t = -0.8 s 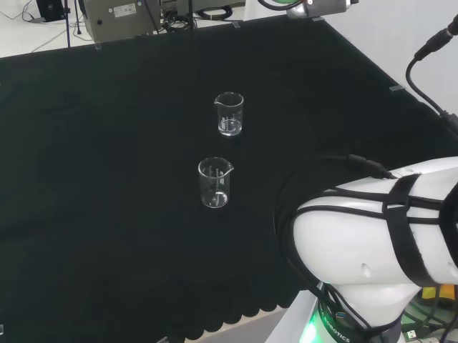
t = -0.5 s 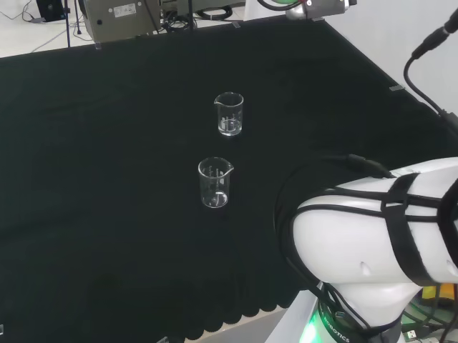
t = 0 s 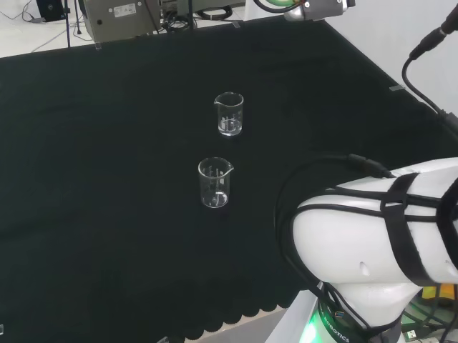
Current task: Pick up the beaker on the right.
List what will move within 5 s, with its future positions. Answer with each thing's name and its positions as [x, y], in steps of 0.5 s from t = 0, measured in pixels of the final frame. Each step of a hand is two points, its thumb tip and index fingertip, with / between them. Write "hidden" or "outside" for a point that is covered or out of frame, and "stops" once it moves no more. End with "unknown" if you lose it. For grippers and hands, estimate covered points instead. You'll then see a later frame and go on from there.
white and black robot hand: outside outside [234, 21]/[243, 1] [228, 59]/[237, 29] [218, 71]/[226, 38] [231, 85]/[237, 54] [240, 93]/[245, 62] [241, 104]/[245, 71] [236, 112]/[238, 78] [233, 112]/[235, 79] [230, 114]/[231, 81]

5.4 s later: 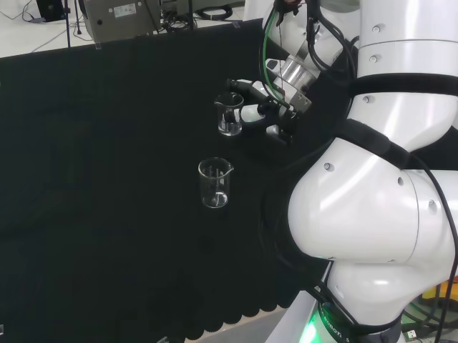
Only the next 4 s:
clear glass beaker with liquid: [230, 114] [230, 114] [230, 114] [228, 115] [226, 115] [226, 115] [227, 115] [231, 100] [240, 79]
white and black robot hand: [227, 116]/[228, 84] [227, 116]/[228, 84] [225, 119]/[225, 88] [222, 119]/[222, 88] [219, 119]/[220, 89] [218, 120]/[219, 92] [217, 119]/[217, 98] [220, 104]/[220, 83] [229, 87]/[227, 63]

